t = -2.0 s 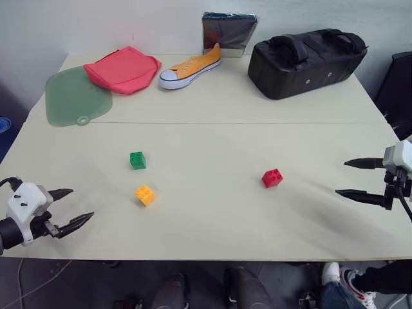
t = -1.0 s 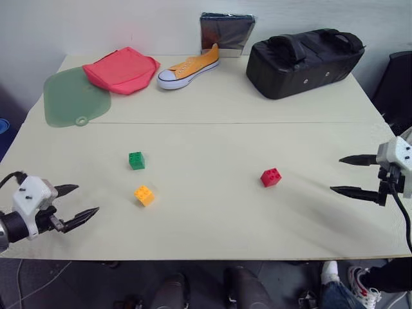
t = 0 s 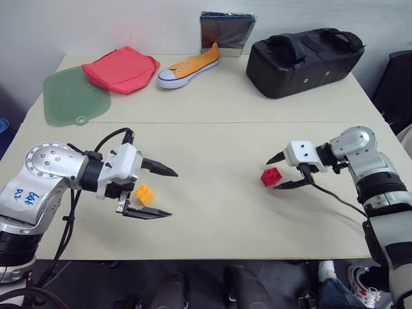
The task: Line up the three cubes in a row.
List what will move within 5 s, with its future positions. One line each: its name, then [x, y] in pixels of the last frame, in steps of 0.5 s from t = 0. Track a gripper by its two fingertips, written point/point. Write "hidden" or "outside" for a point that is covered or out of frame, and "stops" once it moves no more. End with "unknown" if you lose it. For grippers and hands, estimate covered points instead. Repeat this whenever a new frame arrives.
red cube: [271, 177] [271, 182] [271, 229] [269, 223] stops
left gripper: [178, 176]/[172, 214] [187, 173]/[180, 212] [197, 184]/[187, 226] [200, 187]/[188, 228] [200, 186]/[189, 228] [196, 189]/[187, 230] [121, 193]/[138, 218] [88, 186]/[115, 203] [110, 170]/[137, 179] [132, 154]/[158, 156] [135, 155]/[159, 156]
right gripper: [266, 164]/[273, 188] [269, 174]/[270, 190] [268, 219]/[269, 238] [265, 214]/[265, 231] [264, 212]/[265, 232] [266, 207]/[270, 241] [281, 166]/[288, 204] [273, 165]/[281, 203] [260, 165]/[266, 204] [247, 165]/[252, 206] [248, 165]/[249, 205]

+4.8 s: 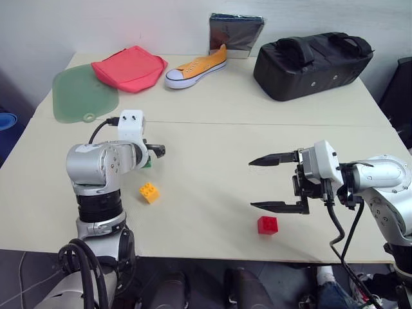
green cube: [144, 159] [146, 158] [144, 157] [142, 154] [154, 158] [198, 200] [217, 214] [219, 215] [216, 217] stops
left gripper: [134, 154]/[159, 154] [137, 158]/[160, 159] [136, 156]/[156, 158] [134, 154]/[150, 157] [151, 153]/[161, 165] [202, 192]/[201, 210] [221, 207]/[219, 223] [223, 209]/[221, 223] [221, 210]/[218, 225] [219, 200]/[215, 224] [169, 173]/[175, 200]
right gripper: [248, 164]/[250, 203] [246, 167]/[248, 207] [245, 169]/[246, 209] [244, 171]/[245, 211] [262, 180]/[264, 218] [282, 206]/[286, 247] [287, 214]/[292, 255] [286, 210]/[290, 252] [283, 209]/[287, 249] [282, 206]/[286, 246] [275, 187]/[279, 226]

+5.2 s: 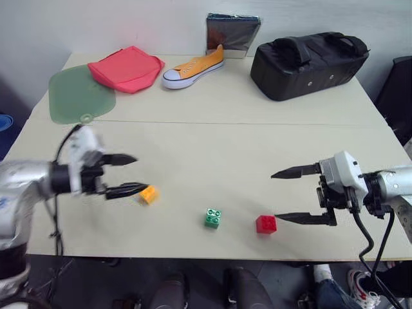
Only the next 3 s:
yellow cube: [148, 194] [151, 192] [150, 192] [146, 192] [158, 205] [157, 210] [162, 205]
left gripper: [137, 160]/[149, 185] [127, 182]/[144, 205] [143, 181]/[159, 201] [154, 186]/[161, 196] [171, 201]/[167, 216] [171, 207]/[165, 221] [174, 203]/[171, 216]
right gripper: [270, 176]/[274, 215] [264, 172]/[270, 210] [260, 172]/[265, 210] [259, 175]/[263, 213] [264, 187]/[270, 227] [265, 188]/[268, 227] [265, 190]/[270, 230]

